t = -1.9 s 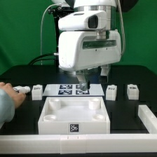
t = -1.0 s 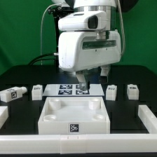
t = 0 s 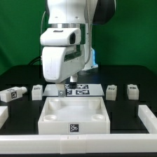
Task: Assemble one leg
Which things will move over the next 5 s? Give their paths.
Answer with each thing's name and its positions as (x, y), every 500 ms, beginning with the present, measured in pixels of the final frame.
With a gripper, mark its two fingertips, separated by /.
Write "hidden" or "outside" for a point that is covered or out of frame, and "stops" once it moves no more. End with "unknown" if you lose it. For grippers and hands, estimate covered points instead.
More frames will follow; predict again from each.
white square tabletop: (74, 115) (74, 115) (74, 115) (74, 115) (70, 115) (70, 115) (71, 115) (91, 116) (106, 117) (111, 119) (114, 120)
gripper: (63, 96)/(71, 90) (64, 96)/(69, 90) (68, 101)/(71, 93) (72, 108)/(75, 99) (73, 104)/(74, 103) (73, 104)/(73, 103) (73, 104)/(73, 103) (87, 104)/(87, 103) (99, 105)/(99, 104) (106, 106)/(105, 105) (107, 109)/(107, 108)

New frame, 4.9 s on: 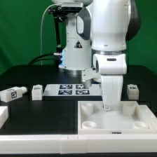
gripper: (107, 109)/(106, 108) (107, 112)/(106, 107) (108, 115)/(105, 105) (108, 115)/(105, 105) (104, 101)/(103, 93) (103, 93)/(104, 86) (99, 92)/(109, 86) (100, 90)/(120, 87) (123, 87)/(144, 85) (133, 86)/(153, 83) (127, 83)/(146, 82)

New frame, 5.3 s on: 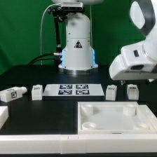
white table leg: (133, 92) (133, 92) (133, 92) (133, 92) (133, 92) (132, 89) (132, 82) (131, 72) (135, 71) (141, 72) (145, 75)
gripper: (126, 84)/(145, 83) (123, 88)/(142, 88) (122, 90)/(140, 90) (124, 91)/(139, 91) (128, 91)/(136, 91) (128, 90)/(136, 90) (126, 77)/(134, 77) (126, 69)/(134, 69) (129, 73)/(138, 73) (133, 71)/(142, 70) (141, 72)/(151, 71)

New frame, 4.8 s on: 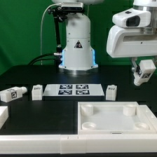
white table leg: (144, 72) (146, 79) (148, 86) (151, 92) (154, 93) (141, 100) (142, 101) (147, 103) (146, 107) (143, 110) (144, 111)
gripper: (138, 71)/(148, 71) (138, 76)/(147, 75) (143, 85)/(153, 84) (145, 91)/(156, 89) (149, 91)/outside (132, 99)/(144, 98) (133, 99)/(144, 98) (142, 102)/(153, 100) (138, 105)/(150, 103) (135, 109)/(146, 107) (136, 110)/(148, 108)

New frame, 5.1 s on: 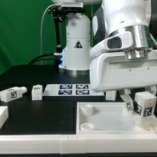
gripper: (136, 110)/(147, 108) (139, 108)/(151, 106) (131, 107)/(156, 103) (130, 106)/(156, 103) (131, 100)/outside (136, 99)/outside (130, 101)/(156, 94) (132, 102)/outside (136, 108)/outside (138, 108)/(150, 104) (138, 107)/(151, 105)

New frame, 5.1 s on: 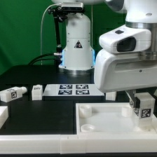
gripper: (138, 107)/(152, 105) (137, 105)/(152, 107) (136, 104)/(148, 109) (137, 104)/(147, 109) (129, 103)/outside (128, 106)/outside (130, 110)/outside (136, 109)/(153, 105) (138, 107)/(153, 107) (138, 106)/(152, 109) (141, 104)/(150, 110)

